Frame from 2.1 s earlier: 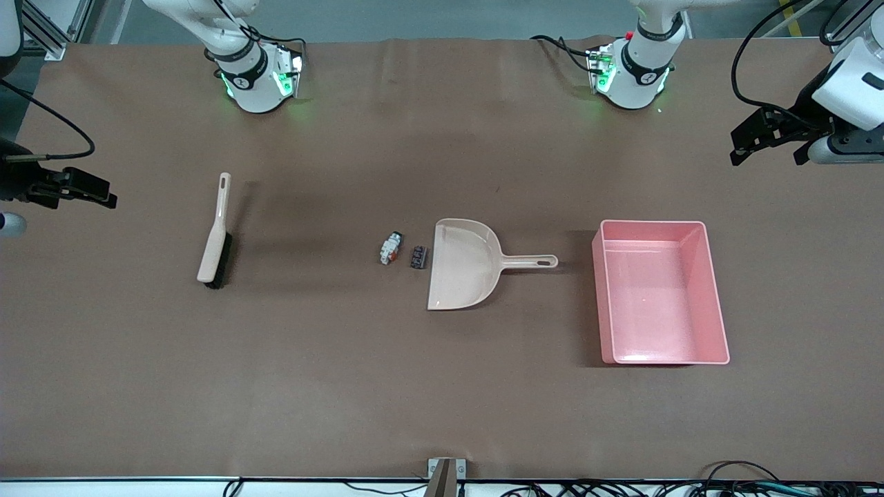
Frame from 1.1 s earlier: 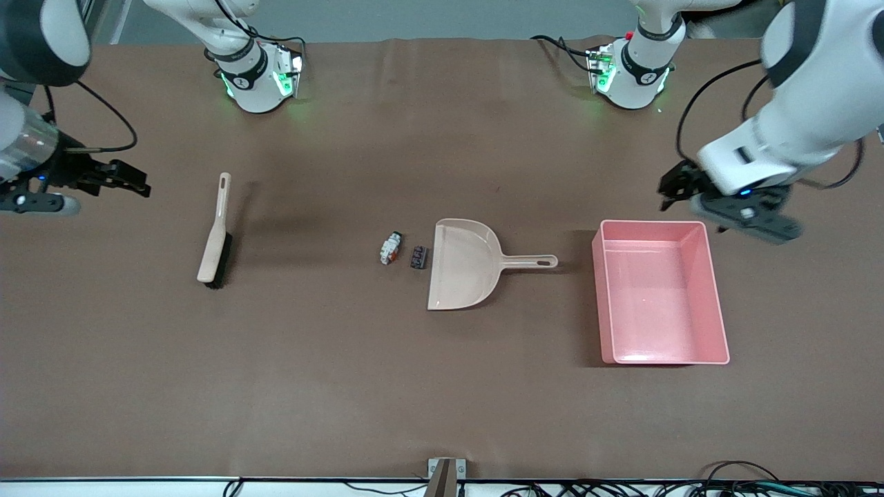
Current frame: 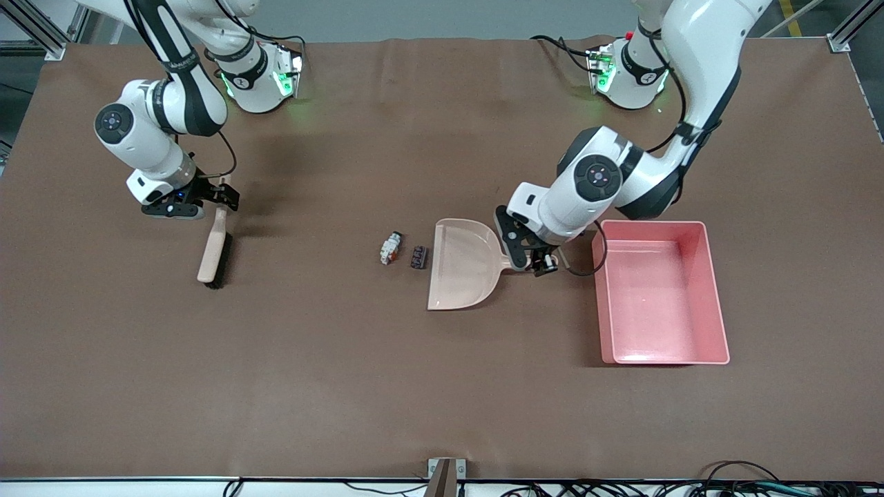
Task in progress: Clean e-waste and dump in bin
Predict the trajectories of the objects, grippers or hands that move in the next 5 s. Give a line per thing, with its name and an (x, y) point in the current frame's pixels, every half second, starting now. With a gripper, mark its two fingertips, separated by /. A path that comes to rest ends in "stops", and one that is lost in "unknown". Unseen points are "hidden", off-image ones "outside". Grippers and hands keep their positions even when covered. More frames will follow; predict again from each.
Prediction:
beige hand brush with black bristles: (217, 236) (217, 236) (217, 236) (219, 238) (225, 243) (271, 230) (316, 216) (357, 208) (386, 221) (420, 232) (438, 233)
white and green electronic part: (391, 248) (391, 248) (391, 248) (391, 248) (391, 248) (391, 248) (391, 248) (391, 248) (399, 252) (431, 259) (450, 260)
small black capacitor: (418, 258) (418, 258) (418, 258) (418, 258) (418, 258) (418, 258) (418, 258) (419, 258) (423, 259) (444, 262) (466, 266)
robot's left gripper: (519, 242)/(530, 269) (505, 247)/(510, 272) (507, 249)/(511, 272) (507, 259)/(508, 272) (508, 264)/(509, 276) (512, 262)/(512, 275) (518, 258)/(518, 270) (516, 256)/(516, 268) stops
robot's right gripper: (200, 206)/(233, 207) (208, 207)/(232, 208) (215, 208)/(229, 208) (218, 209)/(227, 209) (225, 213)/(234, 214) (275, 203)/(284, 204) (329, 183)/(338, 184) (364, 178)/(373, 180) (390, 192)/(399, 194) (425, 205)/(434, 207) (449, 198)/(459, 200)

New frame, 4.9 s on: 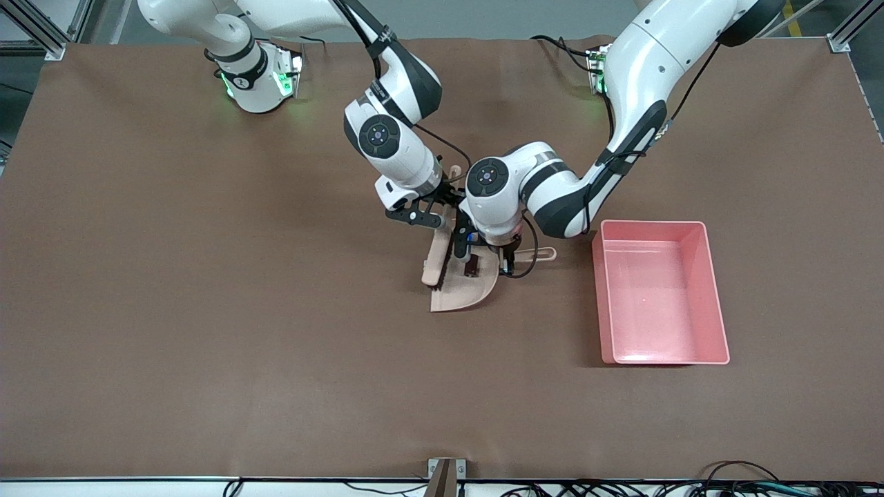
beige hand brush with black bristles: (442, 233) (427, 232) (410, 235) (421, 238) (441, 235) (431, 229) (365, 239) (280, 236) (219, 231) (203, 235) (204, 237)
beige dustpan: (475, 262) (475, 262) (475, 262) (475, 262) (478, 265) (473, 270) (457, 272) (449, 275) (488, 300) (533, 311) (585, 308)
white and green electronic part: (454, 258) (438, 263) (431, 265) (442, 265) (456, 266) (454, 268) (438, 268) (428, 271) (480, 291) (528, 299) (579, 295)
small black capacitor: (471, 266) (452, 263) (451, 262) (461, 261) (471, 261) (469, 261) (457, 260) (453, 265) (496, 284) (541, 291) (592, 286)
robot's left gripper: (510, 256)/(510, 268) (510, 256)/(510, 269) (510, 256)/(511, 269) (510, 256)/(511, 268) (515, 259)/(516, 271) (505, 267)/(506, 279) (491, 266)/(492, 278) (478, 268)/(479, 281) (527, 289)/(531, 304) (569, 293)/(576, 308) (638, 295)/(646, 311)
robot's right gripper: (446, 203)/(456, 205) (442, 194)/(452, 196) (403, 207)/(414, 208) (414, 208)/(424, 209) (442, 204)/(452, 205) (437, 189)/(448, 189) (364, 210)/(375, 212) (278, 207)/(289, 210) (213, 199)/(222, 200) (207, 204)/(216, 206) (199, 209)/(220, 212)

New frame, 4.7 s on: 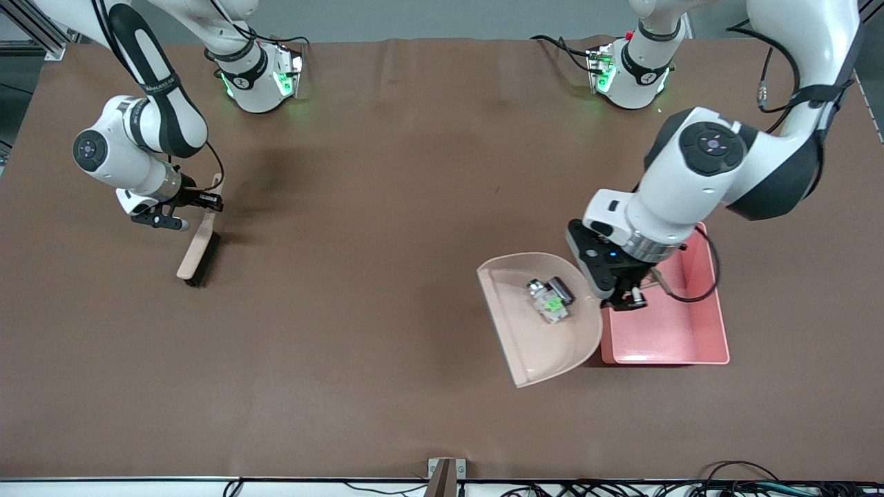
beige dustpan: (552, 313) (613, 304) (673, 294) (705, 291) (717, 294) (729, 296) (687, 291) (616, 283) (546, 274) (502, 268) (475, 265)
white and green electronic part: (548, 301) (606, 291) (663, 280) (673, 285) (651, 300) (629, 315) (621, 322) stops
small black capacitor: (561, 291) (619, 282) (677, 272) (689, 278) (670, 295) (651, 312) stops
robot's left gripper: (598, 292)/(605, 307) (665, 291)/(673, 307) (720, 278)/(728, 293) (761, 267)/(767, 282) (773, 275)/(779, 290) (783, 281)/(788, 296) (789, 283)/(796, 299) (718, 266)/(726, 282) (597, 250)/(605, 264) (526, 249)/(531, 262) (510, 251)/(512, 264)
robot's right gripper: (210, 206)/(219, 208) (177, 213)/(209, 218) (24, 212)/(69, 220) (11, 211)/(65, 217) (28, 184)/(85, 189) (41, 185)/(97, 188) (39, 178)/(93, 183) (36, 175)/(91, 180) (37, 178)/(92, 183) (44, 174)/(98, 178) (54, 174)/(108, 177)

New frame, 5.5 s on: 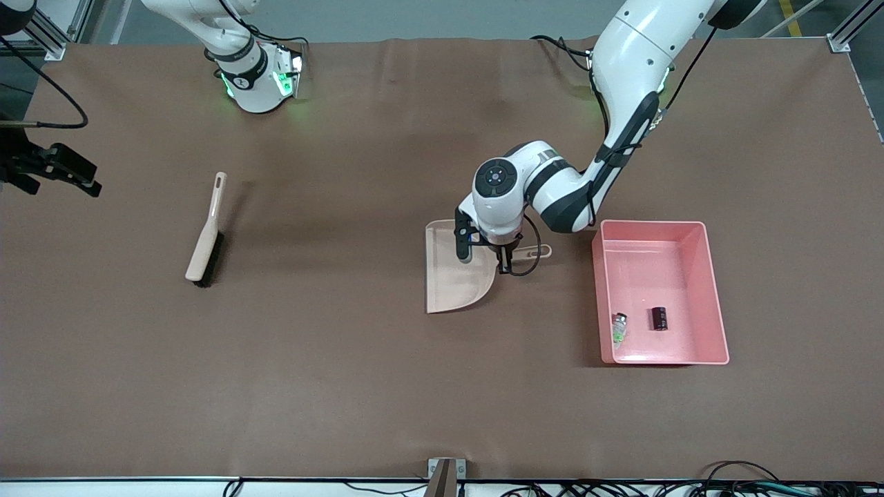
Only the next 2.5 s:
robot's left gripper: (505, 255)/(506, 267) (497, 251)/(499, 271) (513, 267)/(524, 303) (575, 271)/(613, 305) (659, 231)/(713, 245) (714, 181)/(772, 187)
robot's right gripper: (40, 190)/(97, 192) (50, 222)/(107, 223) (47, 230)/(105, 230) (35, 218)/(94, 219) stops

